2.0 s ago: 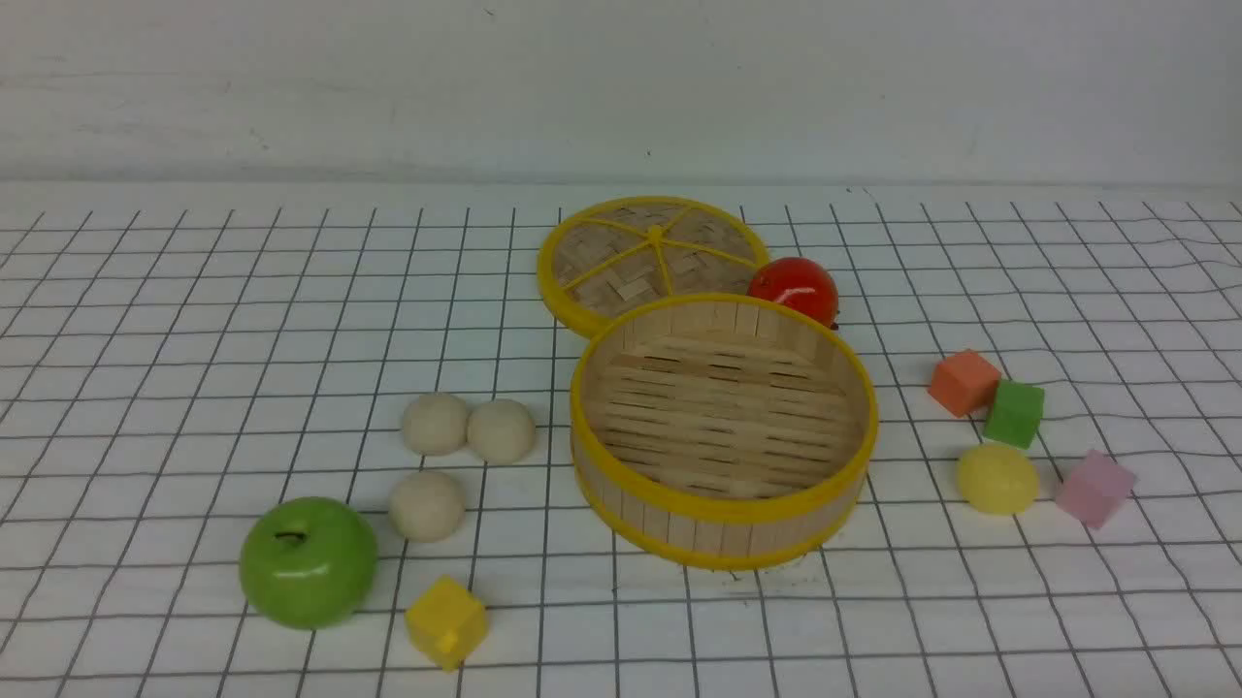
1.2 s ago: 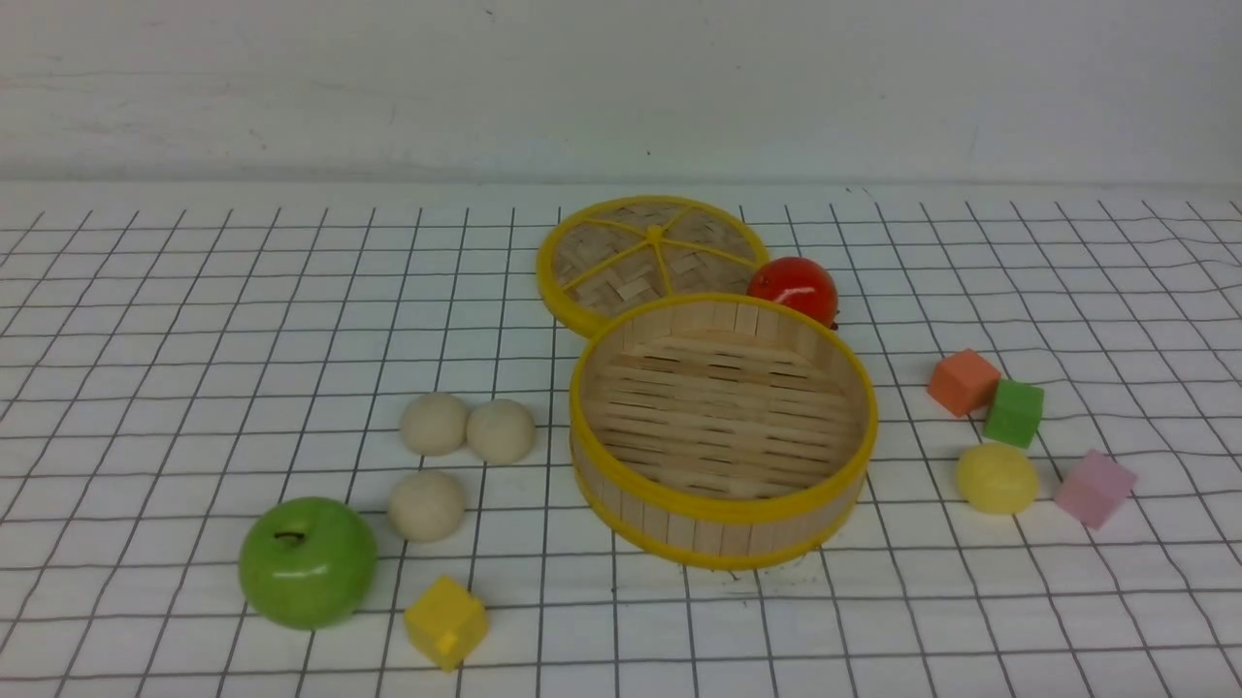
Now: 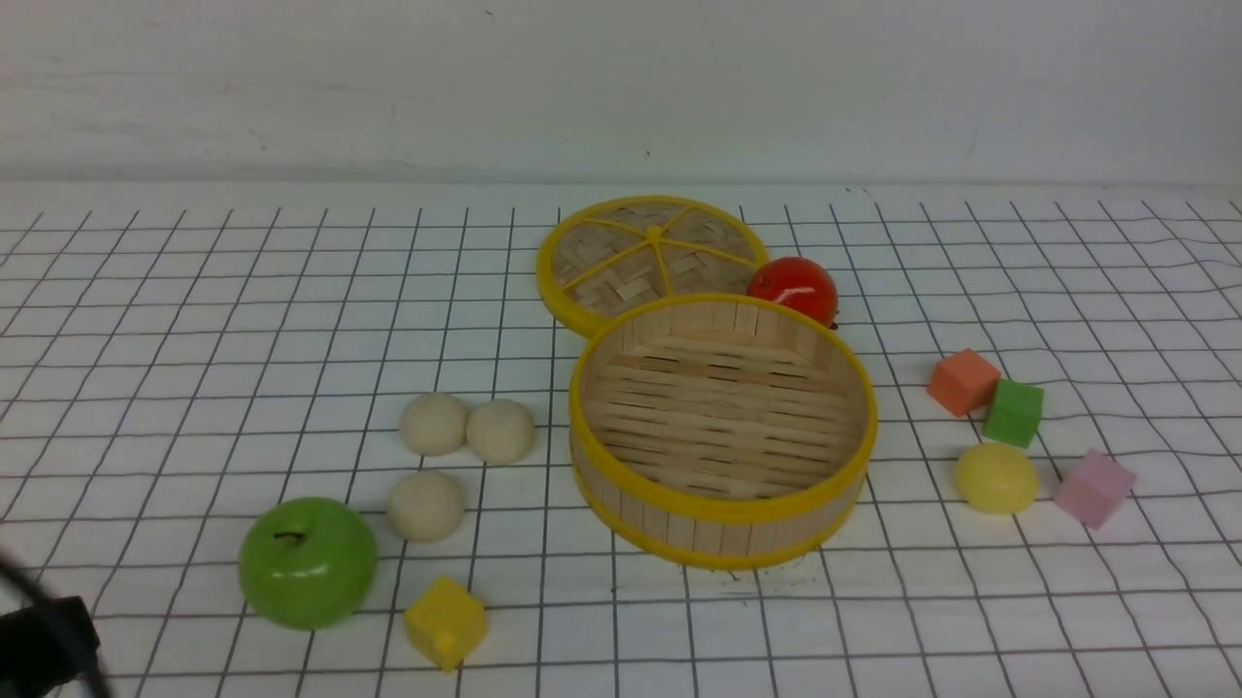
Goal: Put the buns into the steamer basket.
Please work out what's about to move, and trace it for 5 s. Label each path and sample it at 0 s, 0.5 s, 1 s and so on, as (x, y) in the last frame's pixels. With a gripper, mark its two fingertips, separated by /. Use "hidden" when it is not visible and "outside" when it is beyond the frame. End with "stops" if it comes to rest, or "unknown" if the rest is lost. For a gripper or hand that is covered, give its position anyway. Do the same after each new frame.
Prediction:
white bun: (427, 504) (427, 504) (427, 504) (427, 504) (430, 506) (431, 452) (546, 427) (673, 448) stops
robot's left gripper: (64, 627)/(64, 627) (281, 543)/(281, 543) (404, 471)/(422, 475) (402, 490)/(447, 501) (430, 496)/(444, 499) (430, 438)/(430, 438) (664, 386)/(664, 386) (643, 414)/(693, 436) (405, 383)/(426, 387) (415, 389)/(453, 399) (420, 397)/(453, 406)

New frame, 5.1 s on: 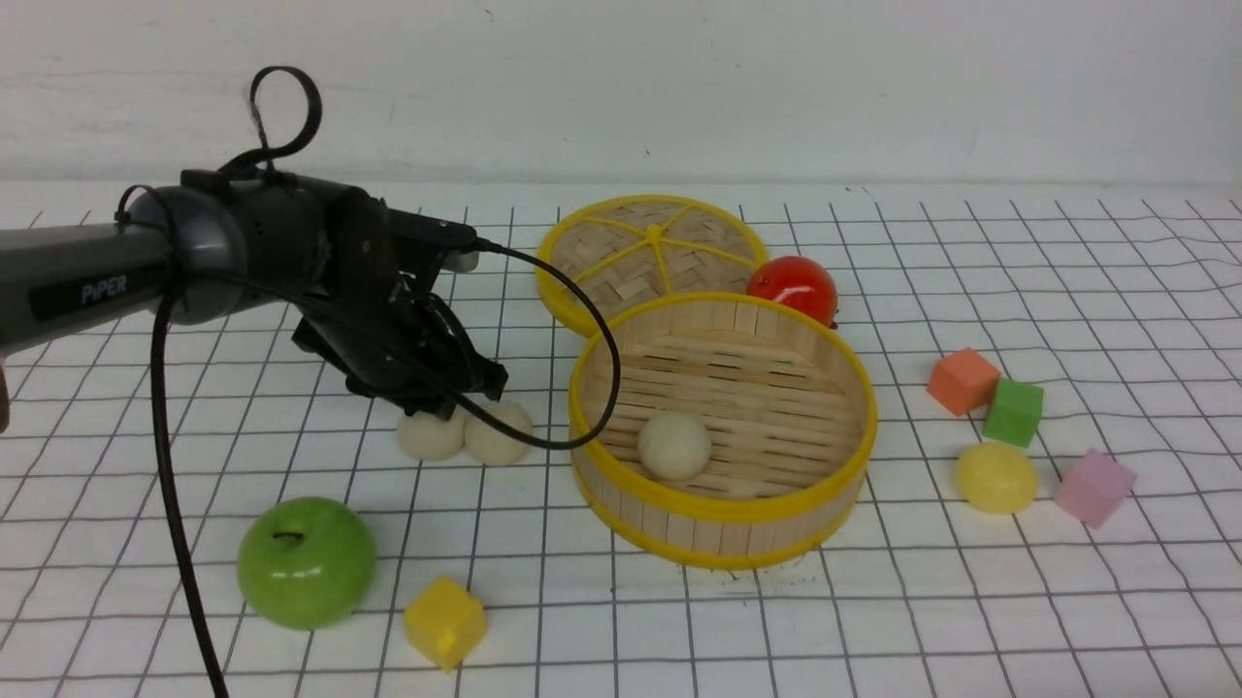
white bun: (431, 427) (491, 388) (619, 313) (638, 361) stops
white bun: (499, 432) (499, 432) (499, 430) (499, 430) (499, 430) (499, 430) (502, 426) (672, 432) (764, 443) (774, 452) (774, 452)
robot's left gripper: (422, 399)/(451, 407) (432, 393)/(432, 393) (633, 303)/(633, 303) (608, 310)/(663, 329) (466, 393)/(468, 394) (485, 393)/(532, 405) (501, 416)/(506, 418) (698, 358)/(700, 359) (761, 431)/(787, 450) (783, 325)/(833, 348) (570, 317)/(570, 317)

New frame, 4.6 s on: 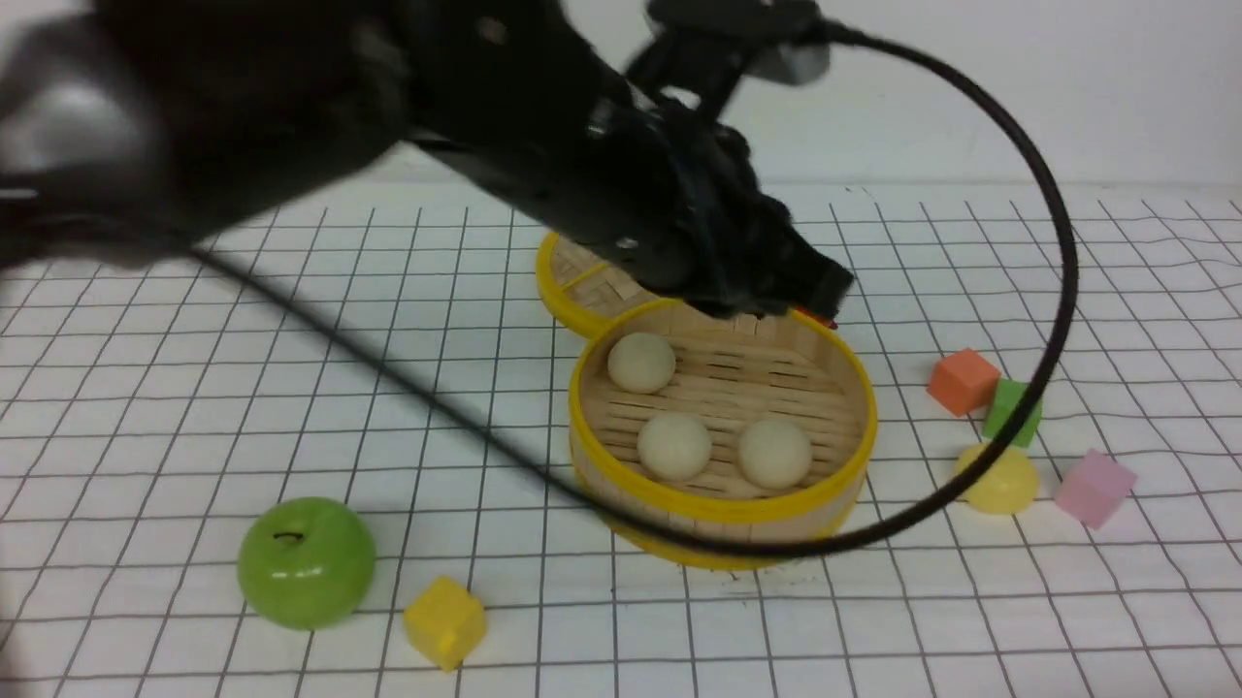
yellow bun: (996, 477) (996, 477) (996, 477) (996, 477) (996, 477) (959, 439) (917, 396) (875, 353) (763, 345) (749, 363) (745, 363)
robot's left gripper: (774, 286)/(784, 291) (472, 374)/(472, 374) (381, 624)/(381, 624) (381, 658)/(381, 658) stops
robot's right gripper: outside outside outside (1178, 579)/(1181, 579) (1025, 478)/(1037, 477) (981, 449)/(1025, 448) (975, 454)/(994, 453) (910, 348)/(913, 347) (738, 350)/(753, 348) (760, 306)/(822, 298) (995, 554)/(995, 554)

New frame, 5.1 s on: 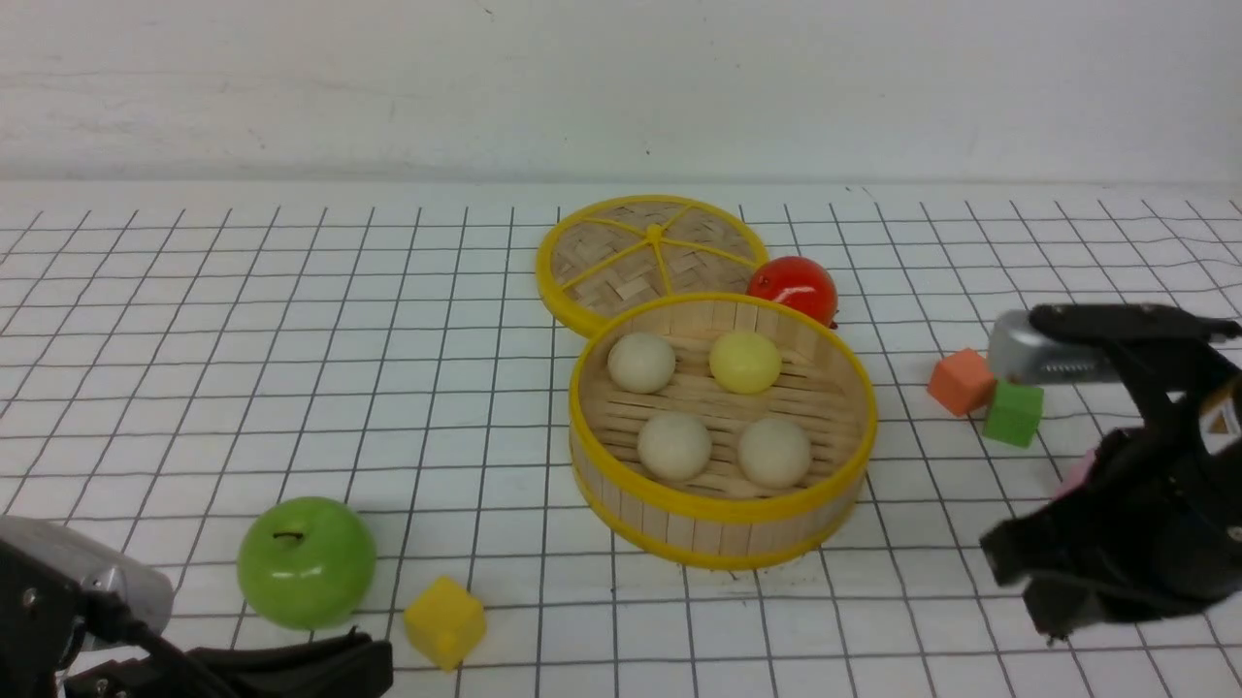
robot's left gripper: (374, 656)/(388, 662) (373, 656)/(389, 663) (373, 657)/(389, 665) (372, 657)/(391, 666) (371, 656)/(392, 667) (157, 555)/(163, 556) outside stops
robot's right gripper: (1023, 590)/(1023, 590) (1141, 637)/(1141, 637) outside outside outside outside stops

